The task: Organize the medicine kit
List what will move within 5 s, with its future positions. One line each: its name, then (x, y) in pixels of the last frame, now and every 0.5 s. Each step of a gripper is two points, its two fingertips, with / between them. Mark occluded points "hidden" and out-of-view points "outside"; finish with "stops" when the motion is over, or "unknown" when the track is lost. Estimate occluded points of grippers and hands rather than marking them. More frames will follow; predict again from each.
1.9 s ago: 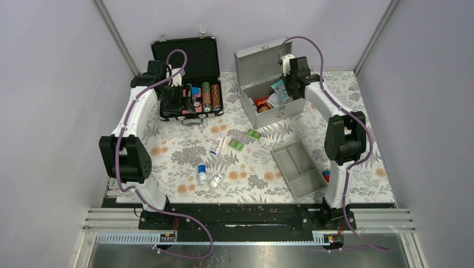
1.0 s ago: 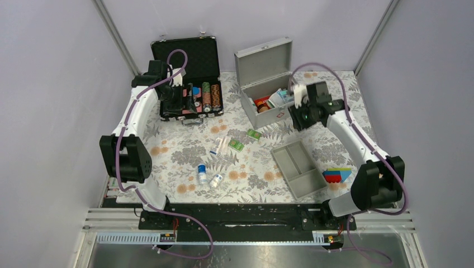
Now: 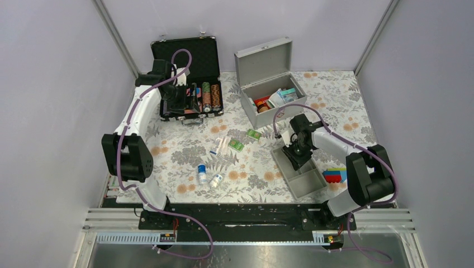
grey divided tray: (298, 170) (291, 143) (284, 101) (277, 78) (276, 85) (274, 92) (273, 96) stops
robot's right gripper: (295, 169)/(298, 166) (290, 138)/(290, 138) (285, 96)/(285, 96) (276, 77)/(276, 77) (276, 86)/(276, 86) (276, 90)/(276, 90) (272, 93)/(272, 93) (270, 93)/(270, 93) (267, 96)/(267, 96) (267, 101)/(266, 94) (261, 96)/(262, 86)

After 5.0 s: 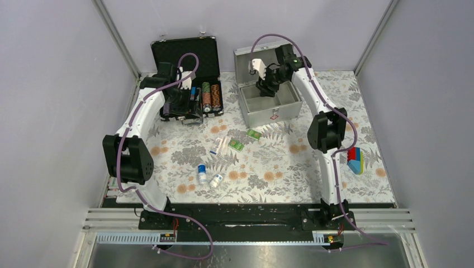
white swab packet: (220, 146) (220, 146) (220, 146) (220, 146) (221, 147) (220, 141) (220, 129) (240, 92) (257, 90) (262, 90) (262, 91)
robot's left gripper: (186, 114)/(201, 115) (186, 114)/(201, 115) (187, 131)/(201, 131) (206, 140)/(216, 142) (218, 143)/(228, 147) (222, 146)/(222, 146) (219, 126)/(219, 126) (242, 86)/(242, 86) (260, 86)/(260, 86) (262, 81)/(264, 84) (250, 68)/(259, 81)
robot's right gripper: (260, 96)/(262, 86) (263, 86)/(271, 83) (262, 101)/(268, 96) (269, 135)/(275, 128) (273, 136)/(279, 129) (273, 136)/(279, 128) (274, 136)/(281, 128) (281, 132)/(289, 124) (287, 138)/(296, 131) (289, 139)/(298, 133) (285, 140)/(293, 133)

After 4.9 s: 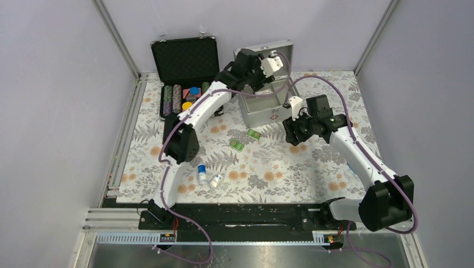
robot's left gripper: (257, 69)/(263, 81) (207, 88)/(226, 95) (191, 99)/(209, 99) (191, 97)/(209, 98) (191, 98)/(209, 98) (191, 98)/(209, 98) stops
robot's right gripper: (287, 140)/(295, 133) (270, 131)/(277, 123) (254, 134)/(258, 126) (254, 139)/(258, 131) (253, 136)/(256, 129) (254, 138)/(256, 130) (251, 139)/(251, 130) (256, 140)/(255, 132) (257, 137)/(257, 134) (255, 130)/(255, 125) (256, 147)/(258, 137)

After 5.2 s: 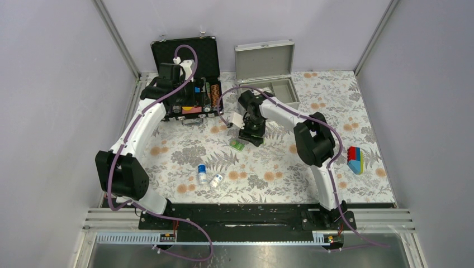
small green box: (257, 140) hidden hidden hidden hidden hidden hidden (255, 101) stops
robot's left gripper: (192, 102)/(210, 102) (193, 99)/(211, 99) (194, 100)/(211, 99) (190, 101)/(208, 103) (189, 106)/(207, 108) (189, 110)/(207, 111) (187, 116)/(205, 114) (183, 117)/(200, 113) (182, 114)/(199, 108) (180, 109)/(197, 104) (179, 107)/(196, 104)
robot's right gripper: (257, 146)/(258, 135) (259, 144)/(260, 138) (256, 125)/(257, 119) (254, 102)/(255, 96) (256, 101)/(256, 91) (247, 108)/(250, 99) (240, 151)/(243, 141) (237, 148)/(241, 138) (236, 149)/(239, 143) (234, 138)/(237, 133) (252, 90)/(256, 85)

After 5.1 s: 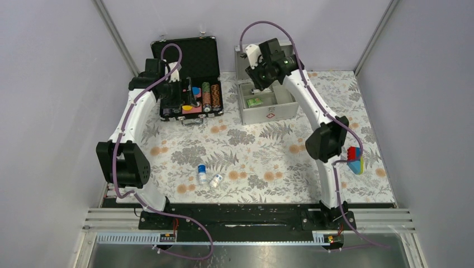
robot's left gripper: (179, 107)/(196, 104) (176, 106)/(194, 105) (176, 106)/(194, 105) (178, 136)/(195, 133) (178, 140)/(195, 136) (181, 151)/(198, 145) (171, 161)/(185, 150) (173, 161)/(186, 149) (172, 156)/(185, 144) (171, 143)/(183, 132) (170, 136)/(183, 126)
robot's right gripper: (256, 87)/(260, 83) (263, 99)/(268, 96) (263, 103)/(271, 98) (257, 101)/(267, 96) (252, 134)/(252, 125) (238, 162)/(231, 154) (227, 176)/(219, 169) (224, 183)/(217, 178) (220, 178)/(220, 178) (241, 124)/(241, 124) (273, 86)/(273, 86)

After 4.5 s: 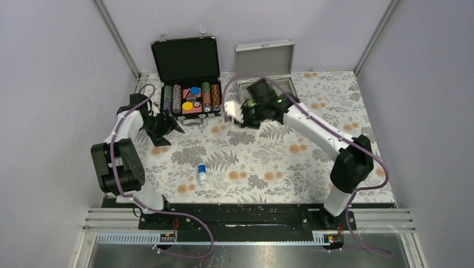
blue-labelled bottle: (202, 174) (202, 174) (202, 174) (202, 174) (202, 174) (202, 174) (204, 176) (211, 170) (219, 146) (227, 122) (247, 107)
robot's left gripper: (171, 143)/(183, 132) (170, 136)/(183, 126) (171, 134)/(186, 126) (173, 135)/(188, 127) (174, 137)/(189, 129) (178, 148)/(191, 141) (204, 166)/(210, 165) (208, 157)/(209, 157) (219, 114)/(220, 114) (226, 99)/(226, 99) (227, 95)/(227, 87)
robot's right gripper: (241, 126)/(241, 126) (273, 86)/(273, 86) (275, 85)/(275, 85) (277, 88)/(279, 87) (273, 90)/(282, 87) (271, 86)/(281, 84) (273, 101)/(283, 98) (273, 101)/(283, 99) (246, 111)/(257, 104) (225, 118)/(233, 111) (231, 114)/(234, 112)

